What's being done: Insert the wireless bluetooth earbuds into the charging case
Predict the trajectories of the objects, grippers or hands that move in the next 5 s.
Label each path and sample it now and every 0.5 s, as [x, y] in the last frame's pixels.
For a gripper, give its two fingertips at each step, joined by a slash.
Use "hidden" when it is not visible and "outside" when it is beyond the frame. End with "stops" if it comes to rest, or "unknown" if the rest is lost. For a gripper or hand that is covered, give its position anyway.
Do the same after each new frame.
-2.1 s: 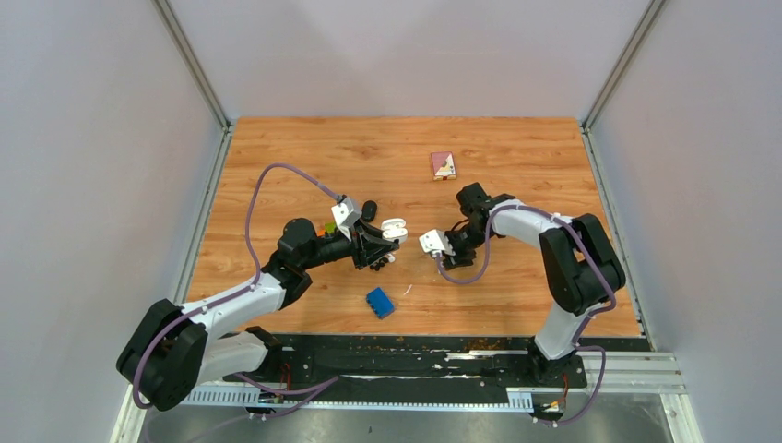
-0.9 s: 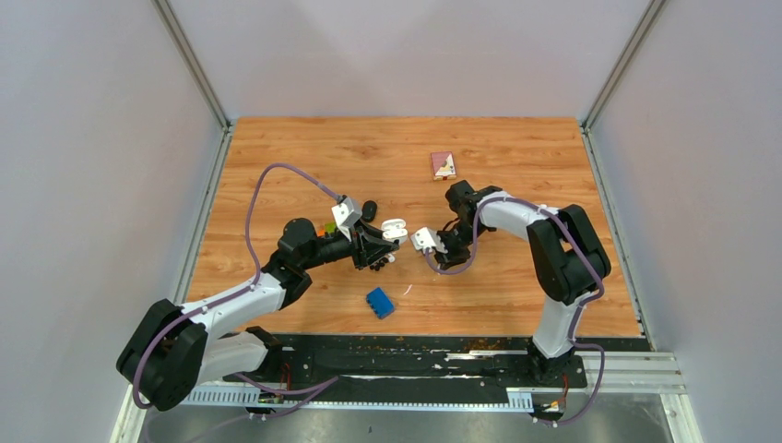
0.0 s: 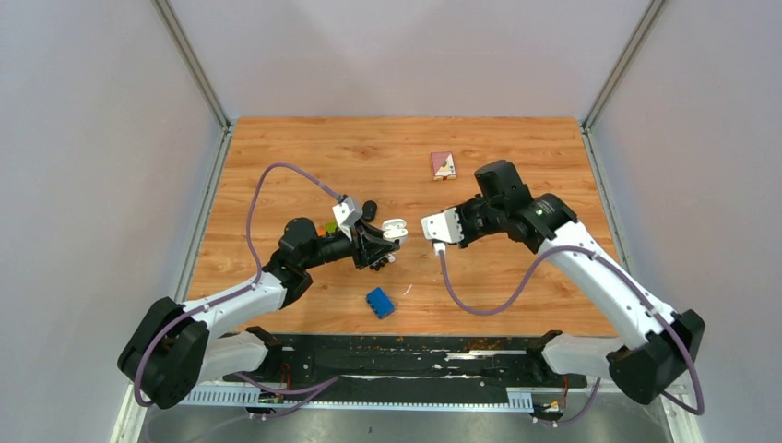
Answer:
robot's right gripper: [451, 223]/[449, 216] [434, 222]/[431, 215] [416, 222]/[414, 216] [411, 234]/[409, 229] [405, 227]/[403, 223] [406, 228]/[403, 225] [406, 228]/[404, 225] [411, 234]/[405, 229] [421, 237]/[411, 226] [437, 277]/[432, 264] [428, 258]/[420, 240]

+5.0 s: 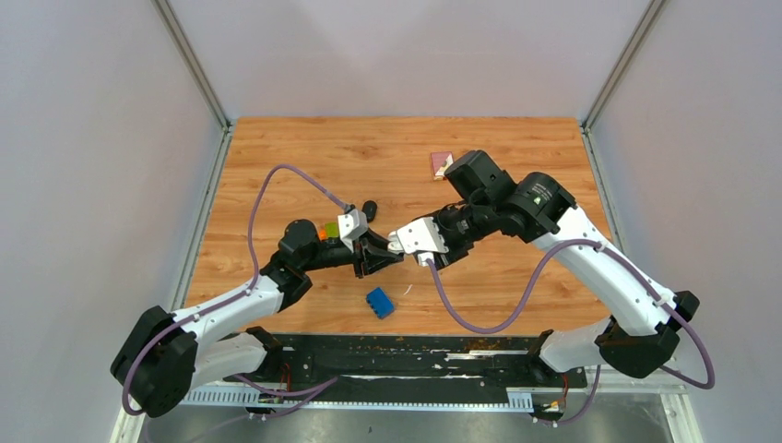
robot's right gripper: [429, 257]/[420, 239] [429, 255]/[420, 242] [425, 255]/[416, 244] [423, 258]/[415, 249] [422, 258]/[416, 252] [419, 257]/[413, 252] [418, 258]/[413, 252] [419, 262]/[411, 254] [420, 260]/[413, 254] [416, 258]/[411, 252] [410, 265]/[404, 252]

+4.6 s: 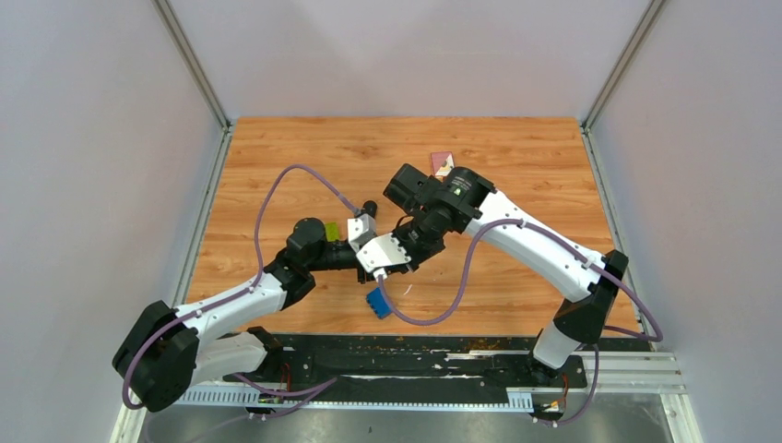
robot's left gripper: [405, 260]/[406, 267] [406, 259]/[407, 265] [406, 260]/[407, 266] [406, 260]/[407, 267] [406, 261]/[407, 267] [406, 261]/[407, 267] [406, 261]/[407, 267] [406, 259]/[407, 265] [406, 259]/[407, 265] [406, 259]/[407, 265] [394, 237]/[397, 243]
robot's right gripper: [415, 258]/[410, 252] [410, 268]/[403, 254] [422, 259]/[416, 246] [414, 256]/[408, 243] [411, 252]/[404, 235] [413, 249]/[404, 227] [418, 257]/[408, 232] [416, 256]/[407, 231] [411, 252]/[403, 227] [413, 251]/[404, 225] [446, 207]/[449, 192]

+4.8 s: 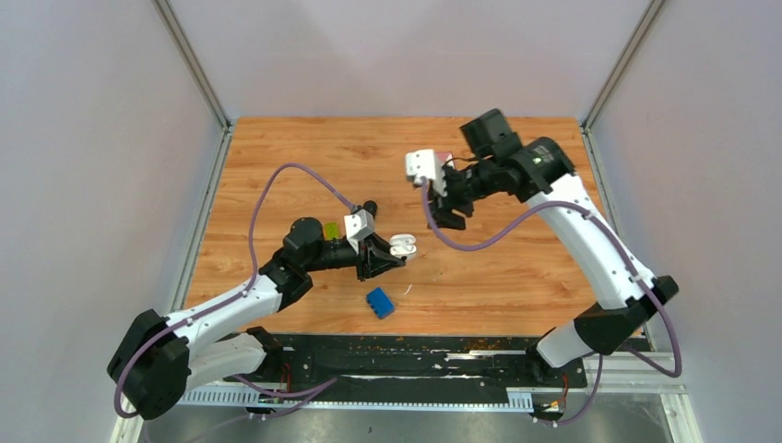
white charging case: [403, 246] [380, 242] [366, 241] stops
white earbud: [409, 250] [388, 245] [374, 242] stops
robot's left gripper: [403, 255]/[405, 261] [376, 236]/[380, 242] [368, 251]/[372, 256] stops
robot's right gripper: [429, 226]/[428, 201] [434, 214]/[437, 207] [401, 244]/[406, 237] [392, 247]/[399, 239] [388, 256]/[395, 245] [389, 260]/[396, 248] [395, 251]/[402, 239] [400, 244]/[407, 234] [392, 249]/[399, 243] stops

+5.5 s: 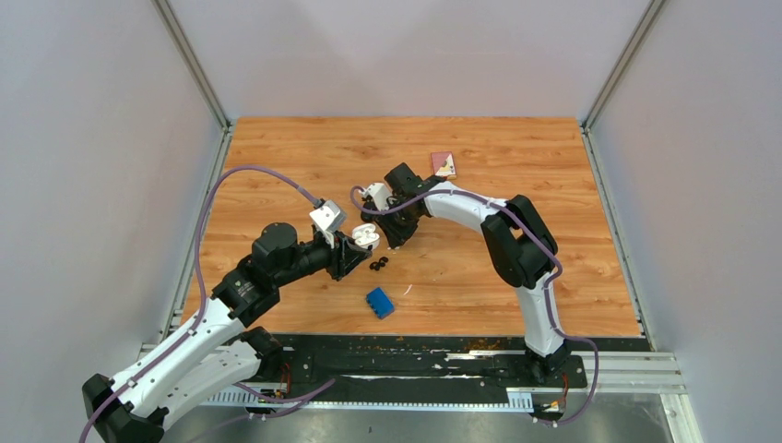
white charging case: [365, 236] [365, 237] [364, 237] [365, 238] [365, 239] [367, 241] [365, 240] [369, 248] [391, 268] [396, 267] [398, 265]
white earbud: [392, 248] [395, 247] hidden hidden [403, 251] [409, 258] stops
robot's left gripper: [366, 247]/[370, 251] [366, 248]/[370, 252] [366, 248]/[370, 253] [365, 248]/[369, 252] [365, 247]/[369, 252] [366, 247]/[370, 252] [365, 246]/[369, 251] [367, 252]/[371, 257] [391, 274]/[392, 280] [402, 267]/[402, 274] [400, 269]/[401, 276]
robot's right gripper: [392, 247]/[395, 242] [392, 247]/[397, 241] [394, 247]/[397, 241] [394, 246]/[397, 241] [405, 248]/[407, 243] [425, 230]/[426, 227] [420, 260]/[426, 254] [417, 250]/[425, 245] [440, 245]/[439, 223] [422, 272]/[415, 244] [409, 273]/[405, 248]

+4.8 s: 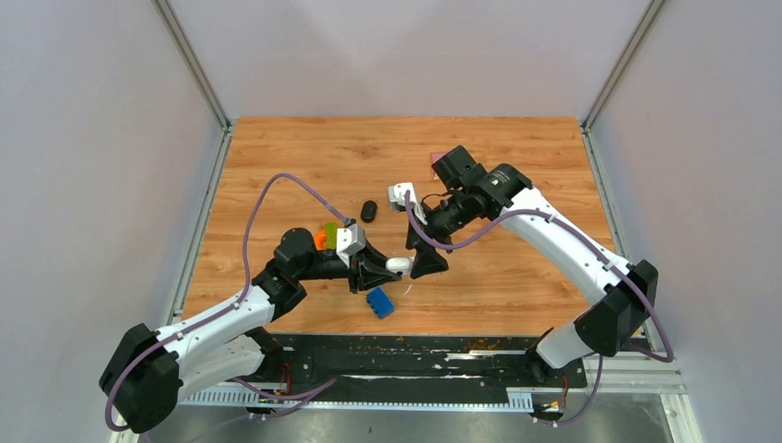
white charging case: [398, 266] [398, 265] [397, 264] [396, 261] [393, 256] [391, 253] [388, 251] [380, 243] [375, 228] stops
white earbud: hidden hidden [404, 268] [404, 265] [400, 260] [398, 257] [395, 254] [388, 246] [382, 231] stops
robot's left gripper: [400, 269]/[401, 276] [399, 268]/[400, 275] [399, 272]/[400, 279] [397, 269]/[398, 276] [393, 263]/[395, 270] [391, 260]/[393, 267] [389, 257]/[391, 264] [382, 251]/[385, 258] [378, 233]/[381, 238] stops
robot's right gripper: [412, 275]/[407, 248] [405, 270]/[403, 246] [400, 261]/[399, 237] [407, 241]/[407, 217] [426, 246]/[437, 239] [436, 248]/[436, 235] [431, 254]/[424, 240] [427, 260]/[418, 248] [422, 263]/[412, 251] [420, 263]/[411, 255] [421, 272]/[414, 265]

